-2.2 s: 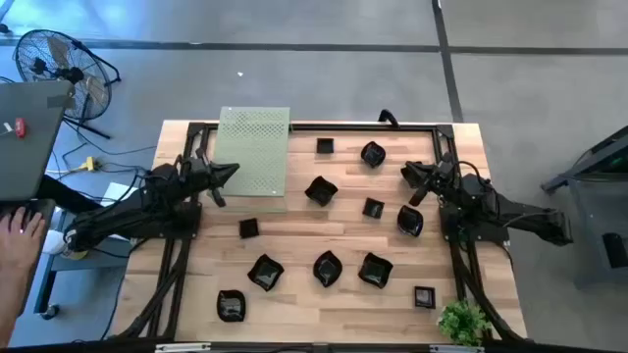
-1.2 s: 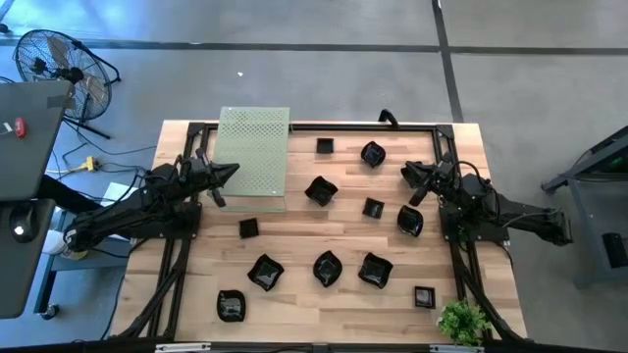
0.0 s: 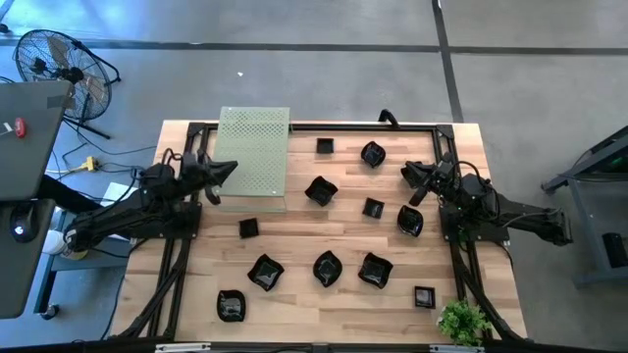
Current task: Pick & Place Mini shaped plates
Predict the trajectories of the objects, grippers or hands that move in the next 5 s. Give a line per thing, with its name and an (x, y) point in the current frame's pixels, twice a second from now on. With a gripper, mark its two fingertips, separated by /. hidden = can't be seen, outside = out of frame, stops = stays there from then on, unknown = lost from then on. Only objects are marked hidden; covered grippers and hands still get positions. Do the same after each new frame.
black wavy-edged mini bowl: (266, 273) (266, 273) (266, 273) (266, 273) (266, 273) (266, 273) (266, 272) (269, 276) (265, 226) (259, 161) (254, 111)
robot's left gripper: (239, 164)/(239, 164) (246, 164)/(246, 164) (263, 194)/(263, 194) (255, 238)/(255, 238) (253, 250)/(258, 255) (257, 254)/(262, 258) (257, 254)/(261, 258) (262, 261)/(262, 261) (291, 195)/(291, 195) (260, 120)/(260, 120) (238, 117)/(238, 117)

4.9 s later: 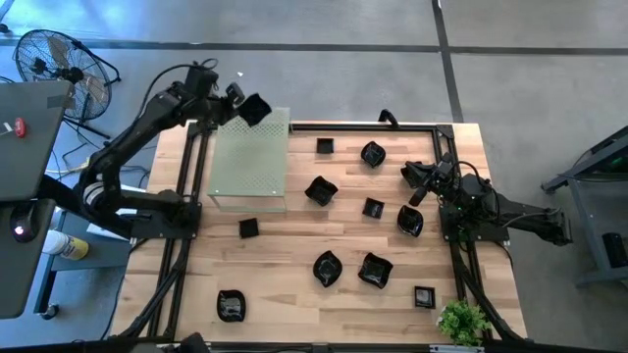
robot's left gripper: (239, 115)/(239, 115) (234, 116)/(234, 115) (235, 116)/(235, 116) (235, 116)/(236, 116) (236, 120)/(240, 116) (227, 111)/(227, 111) (282, 141)/(282, 141) (306, 146)/(306, 146) (308, 145)/(308, 145) (308, 146)/(308, 147) (304, 153)/(304, 153)
robot's right gripper: (405, 163)/(406, 163) (405, 163)/(406, 163) (405, 163)/(406, 163) (405, 163)/(406, 163) (405, 163)/(406, 163) (405, 163)/(406, 163) (406, 162)/(407, 161) (406, 163)/(406, 162) (407, 159)/(407, 159) (399, 168)/(399, 168) (389, 177)/(390, 177)

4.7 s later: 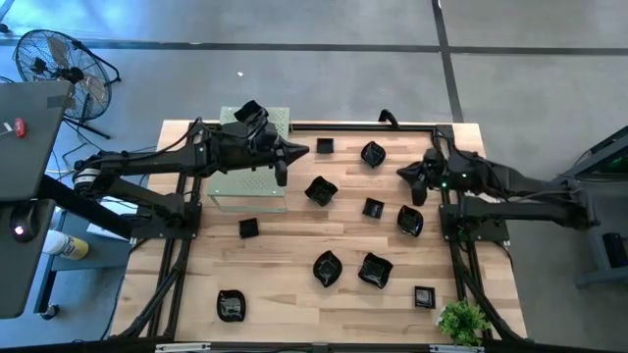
small black square dish: (373, 208) (373, 208) (373, 208) (373, 208) (373, 208) (373, 208) (373, 208) (373, 208) (371, 200) (356, 191) (336, 184)
robot's left gripper: (309, 149)/(309, 149) (301, 150)/(301, 150) (301, 153)/(301, 153) (293, 158)/(293, 158) (292, 159)/(292, 159) (292, 160)/(292, 160) (292, 163)/(292, 163) (292, 164)/(292, 164) (292, 164)/(292, 164) (291, 160)/(291, 160) (290, 159)/(291, 161)
robot's right gripper: (395, 172)/(395, 172) (384, 176)/(384, 176) (373, 199)/(377, 195) (369, 198)/(374, 192) (374, 192)/(379, 186) (377, 195)/(380, 189) (375, 202)/(377, 197) (374, 201)/(374, 201) (373, 193)/(373, 193) (361, 184)/(361, 184) (342, 179)/(342, 179)

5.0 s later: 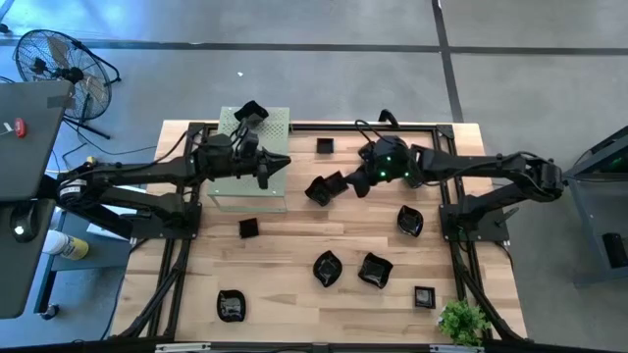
small black square dish: (336, 184) (323, 166) (320, 152) (319, 144) (321, 140) (322, 139) (322, 138) (318, 135) (285, 131) (260, 145) (247, 149)
robot's left gripper: (290, 159)/(291, 161) (287, 149)/(290, 152) (287, 146)/(289, 148) (287, 146)/(291, 150) (300, 144)/(305, 149) (309, 139)/(316, 142) (311, 137)/(311, 137) (309, 135)/(309, 135) (272, 131)/(272, 131) (242, 146)/(242, 146) (238, 147)/(238, 147)
robot's right gripper: (342, 179)/(342, 179) (332, 162)/(332, 162) (330, 150)/(330, 150) (330, 138)/(330, 138) (332, 136)/(332, 136) (332, 136)/(332, 136) (332, 136)/(332, 136) (332, 138)/(333, 136) (332, 148)/(336, 143) stops

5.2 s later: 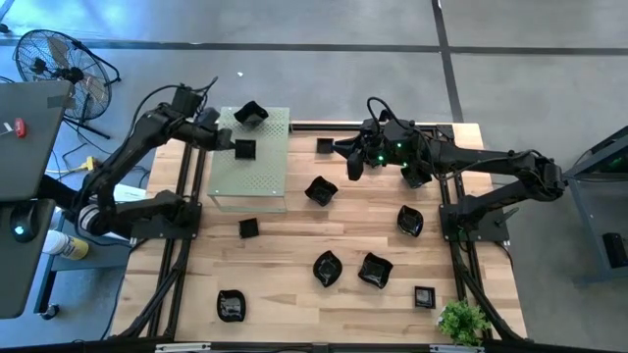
robot's left gripper: (236, 147)/(236, 147) (238, 146)/(238, 146) (235, 148)/(238, 148) (232, 150)/(234, 150) (231, 152)/(231, 152) (254, 173)/(254, 173) (265, 188)/(265, 188) (271, 188)/(271, 188) (275, 191)/(275, 191) stops
robot's right gripper: (333, 147)/(335, 144) (333, 147)/(335, 144) (333, 147)/(335, 144) (333, 147)/(335, 144) (335, 151)/(336, 149) (334, 162)/(334, 162) (344, 198)/(344, 197) (343, 240)/(345, 236) (332, 256)/(335, 252) stops

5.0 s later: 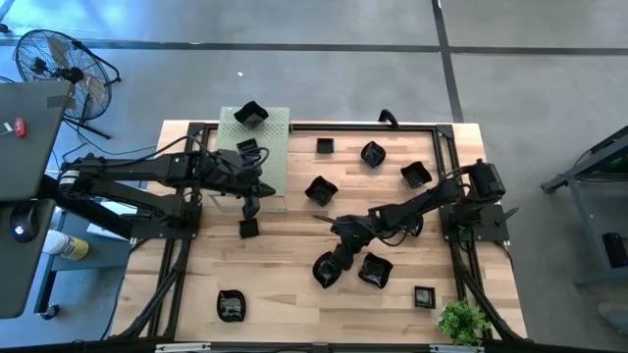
black rounded mini bowl: (327, 270) (325, 256) (315, 223) (311, 197) (310, 193) (307, 189) (292, 185) (264, 182) (246, 180) (244, 177) (242, 173)
robot's left gripper: (275, 192)/(275, 192) (275, 194)/(275, 194) (279, 190)/(281, 194) (289, 189)/(292, 192) (297, 188)/(299, 192) (297, 184)/(298, 184) (285, 174)/(285, 174) (251, 170)/(251, 170) (240, 157)/(240, 157) stops
robot's right gripper: (332, 258)/(333, 256) (328, 248)/(328, 248) (324, 209)/(324, 209) (324, 178)/(324, 178) (323, 177)/(324, 177) (322, 178)/(323, 177) (319, 184)/(324, 178) (318, 189)/(321, 184) stops

